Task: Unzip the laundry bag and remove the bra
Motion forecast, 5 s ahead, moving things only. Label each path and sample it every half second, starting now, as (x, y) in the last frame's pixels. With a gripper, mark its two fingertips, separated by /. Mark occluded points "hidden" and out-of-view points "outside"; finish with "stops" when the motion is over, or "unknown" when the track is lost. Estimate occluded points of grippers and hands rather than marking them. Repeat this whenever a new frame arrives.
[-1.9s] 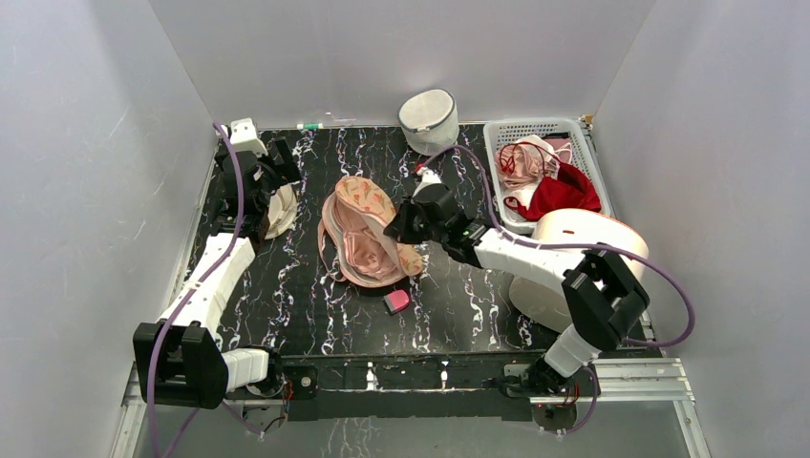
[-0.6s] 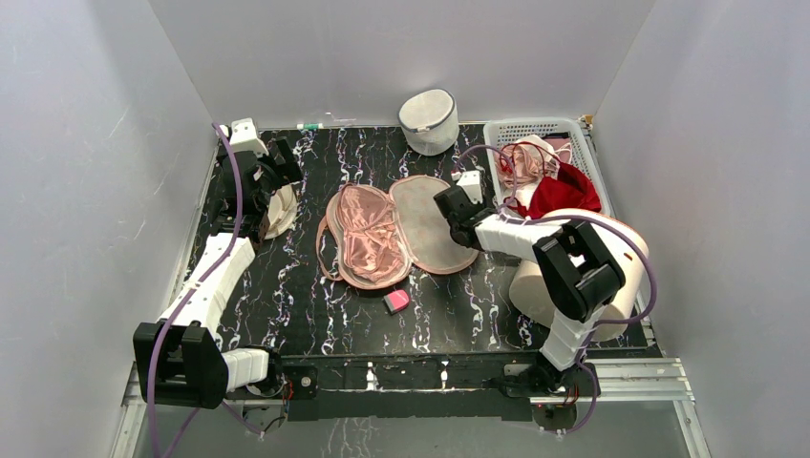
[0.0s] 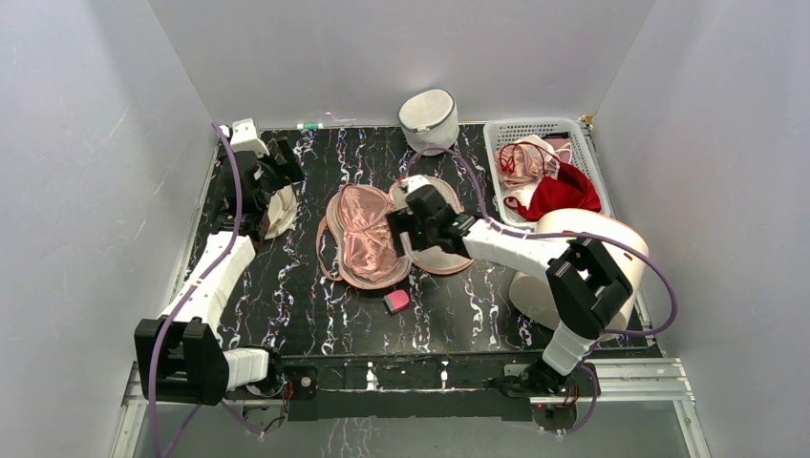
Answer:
pink satin bra: (370, 235) (370, 233) (372, 230) (372, 230) (372, 230) (372, 229) (379, 214) (414, 187) (488, 154) (509, 135) (532, 122)
robot's right gripper: (394, 247)/(422, 236) (349, 276)/(359, 262) (359, 272)/(367, 260) (359, 271)/(366, 261) (362, 268)/(368, 260) (363, 260)/(364, 260) (366, 213)/(367, 213) (429, 139)/(429, 139) (494, 105)/(494, 105) (516, 77)/(516, 77) (538, 74)/(539, 74)

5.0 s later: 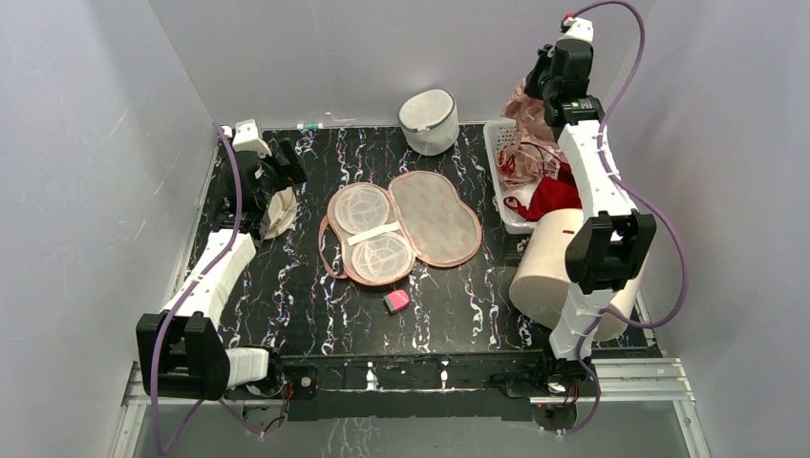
peach patterned mesh laundry bag: (402, 229) (402, 229) (402, 229) (402, 229) (402, 229) (402, 229) (402, 229) (402, 229) (402, 229) (406, 225) (417, 217)
pink satin bra: (532, 121) (534, 148) (538, 157) (541, 165) stops
robot's right gripper: (530, 74)/(530, 75) (531, 107)/(531, 107) (538, 130)/(538, 131) (551, 169)/(551, 170) (550, 172)/(568, 184) (458, 165)/(491, 165) (449, 211)/(462, 210) (459, 204)/(473, 203) (454, 205)/(467, 204) (457, 206)/(458, 205) (463, 188)/(463, 188)

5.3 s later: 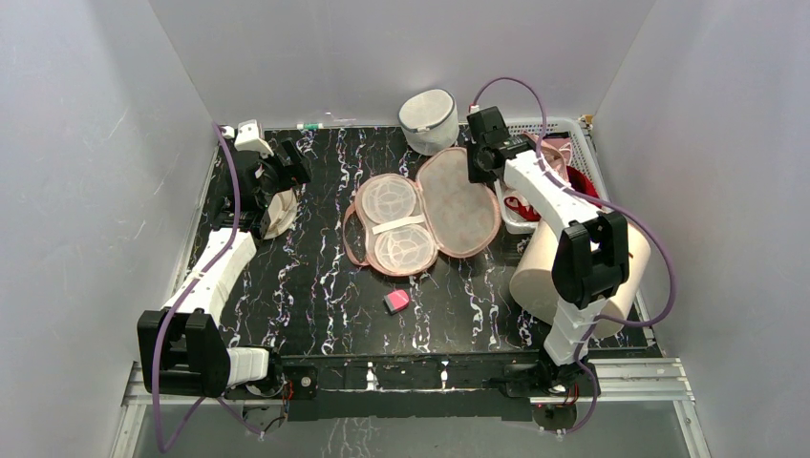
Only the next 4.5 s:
peach patterned mesh laundry bag: (425, 213) (422, 216) (412, 218) (402, 218) (393, 220) stops
robot's left gripper: (275, 166)/(308, 158) (275, 166)/(308, 158) (274, 166)/(308, 158) (274, 166)/(308, 158) (274, 166)/(308, 158) (277, 166)/(310, 159) (331, 182)/(364, 189) (287, 137)/(327, 142) (229, 127)/(279, 132) unknown
robot's right gripper: (475, 178)/(475, 178) (440, 173)/(440, 173) (393, 206)/(393, 206) (373, 219)/(374, 218) (346, 241)/(363, 235) (347, 215)/(373, 209) (441, 179)/(475, 174) (536, 149)/(583, 149) (573, 145)/(624, 150) unknown

